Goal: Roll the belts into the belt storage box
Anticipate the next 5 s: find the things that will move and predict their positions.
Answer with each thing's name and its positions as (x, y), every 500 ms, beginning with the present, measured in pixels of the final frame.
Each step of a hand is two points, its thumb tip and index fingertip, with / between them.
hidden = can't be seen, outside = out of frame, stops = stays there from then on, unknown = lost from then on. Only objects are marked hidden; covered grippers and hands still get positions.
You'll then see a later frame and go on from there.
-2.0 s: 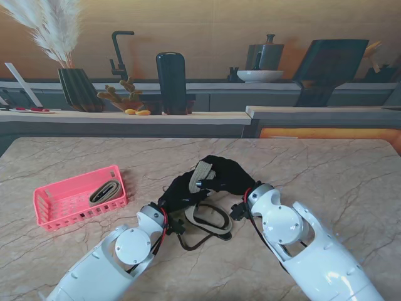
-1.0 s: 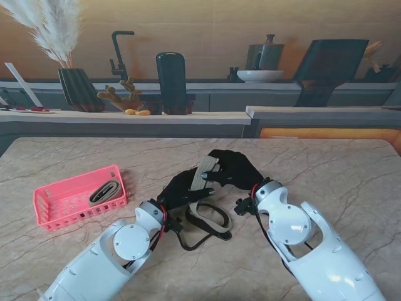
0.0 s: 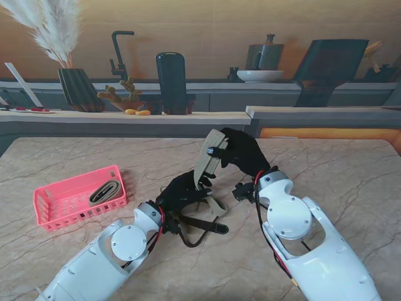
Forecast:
beige woven belt: (209, 168) (209, 166) (208, 167) (205, 170) (202, 172) (199, 175) (195, 179) (194, 182) (191, 185) stops
left hand: (211, 193)/(215, 176) (211, 194)/(215, 181) (212, 195)/(215, 185) (213, 195)/(212, 183) (212, 191)/(203, 172) (207, 186)/(197, 155) (207, 185)/(202, 148) (207, 186)/(204, 155) (206, 187)/(207, 163) (206, 187)/(209, 168) (208, 187)/(209, 171)
right hand: (207, 150)/(219, 133) (211, 145)/(223, 129) (211, 144)/(225, 131) (207, 151)/(222, 141) (205, 154)/(221, 150) (202, 159)/(217, 157) (199, 167)/(213, 167) (197, 170)/(209, 172) (195, 173)/(204, 177) (194, 174)/(202, 179) (198, 178)/(204, 179)

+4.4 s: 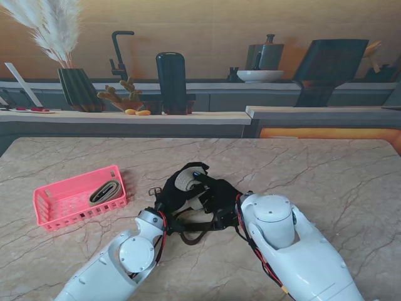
beige woven belt: (190, 186) (191, 186) (192, 185) (192, 184) (191, 185) (191, 186) (190, 187) (189, 189) (192, 184) (198, 178) (199, 178)
left hand: (206, 187)/(209, 167) (207, 187)/(209, 171) (209, 186)/(209, 174) (208, 183)/(206, 175) (206, 184)/(204, 173) (204, 187)/(203, 169) (203, 188)/(201, 169) (201, 189)/(199, 171) (204, 187)/(203, 165) (209, 185)/(204, 166) (209, 187)/(203, 170)
right hand: (194, 174)/(202, 179) (197, 177)/(203, 179) (200, 181)/(205, 179) (204, 185)/(206, 171) (197, 186)/(201, 163) (185, 182)/(195, 162) (183, 181)/(194, 164) (184, 184)/(192, 166) (189, 182)/(194, 164) (195, 175)/(199, 158) (194, 177)/(196, 162)

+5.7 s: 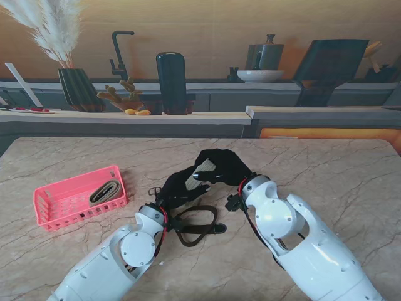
beige woven belt: (200, 177) (202, 170) (205, 163) (201, 173) (195, 179) (191, 177) (189, 176) (189, 175) (191, 176) stops
left hand: (209, 187)/(204, 167) (210, 184)/(203, 158) (210, 180)/(202, 148) (210, 181)/(204, 149) (209, 177)/(204, 147) (208, 176)/(207, 165) (205, 173)/(203, 165) (205, 172)/(202, 163) (208, 179)/(202, 165) (208, 182)/(203, 162) (206, 182)/(201, 155)
right hand: (194, 176)/(195, 163) (203, 161)/(205, 153) (212, 147)/(216, 143) (207, 155)/(212, 152) (198, 164)/(202, 169) (194, 172)/(198, 177) (198, 180)/(203, 183) (206, 182)/(210, 168) (196, 184)/(206, 164) (188, 178)/(203, 167) (182, 178)/(198, 163)

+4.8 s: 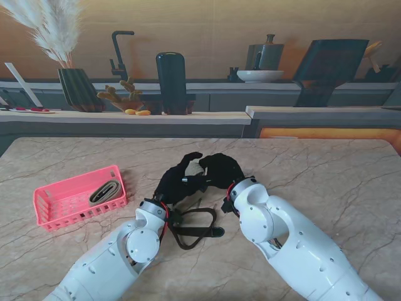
beige woven belt: (192, 176) (191, 175) (195, 171) (201, 166) (201, 166) (199, 170) (197, 172) (195, 174) (192, 175) (190, 175) (187, 175)
left hand: (207, 182)/(202, 155) (205, 182)/(200, 155) (207, 182)/(203, 152) (208, 181)/(203, 148) (208, 181)/(203, 148) (208, 181)/(203, 149) (208, 180)/(203, 149) (207, 179)/(203, 149) (206, 176)/(202, 154) (205, 172)/(200, 159) (203, 170)/(199, 159)
right hand: (182, 179)/(199, 164) (181, 176)/(197, 162) (190, 167)/(205, 156) (203, 155)/(216, 150) (208, 153)/(218, 155) (206, 159)/(214, 163) (203, 164)/(209, 169) (200, 169)/(204, 175) (197, 170)/(197, 180) (195, 171)/(190, 185) (201, 171)/(196, 183)

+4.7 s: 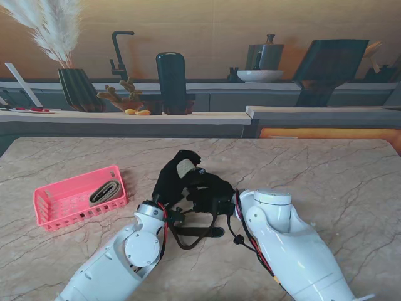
left hand: (204, 171)/(200, 161) (202, 170)/(198, 158) (203, 171)/(198, 160) (205, 178)/(204, 161) (205, 184)/(206, 156) (202, 186)/(204, 158) (205, 186)/(204, 155) (207, 182)/(203, 155) (206, 180)/(200, 158) (201, 184)/(199, 162) (196, 187)/(198, 161)
right hand: (194, 172)/(187, 186) (206, 171)/(202, 181) (211, 171)/(210, 174) (202, 174)/(206, 171) (191, 178)/(201, 173) (185, 180)/(197, 170) (189, 176)/(200, 167) (196, 170)/(205, 162) (197, 167)/(206, 158) (190, 172)/(201, 162) (183, 176)/(196, 162)

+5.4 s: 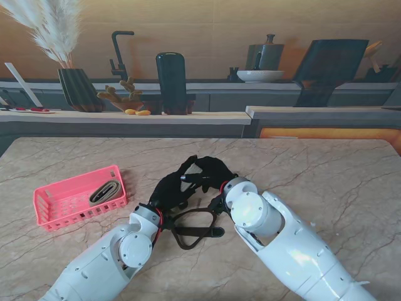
beige woven belt: (191, 177) (197, 173) (202, 169) (203, 167) (199, 170) (194, 174) (186, 171) (178, 168) (171, 168) (148, 161) (126, 164)
left hand: (195, 188)/(197, 157) (200, 184)/(196, 149) (204, 180)/(197, 143) (208, 179)/(200, 142) (206, 177)/(201, 144) (205, 174)/(200, 144) (200, 167)/(194, 145) (192, 157)/(186, 147) (184, 154)/(180, 150) (168, 151)/(162, 143) (145, 161)/(139, 150)
right hand: (181, 177)/(194, 162) (195, 169)/(210, 157) (208, 162)/(223, 153) (212, 156)/(226, 154) (207, 156)/(218, 161) (197, 161)/(206, 169) (190, 163)/(192, 175) (185, 164)/(185, 178) (184, 167)/(184, 180) (206, 174)/(204, 183) (216, 176)/(214, 183)

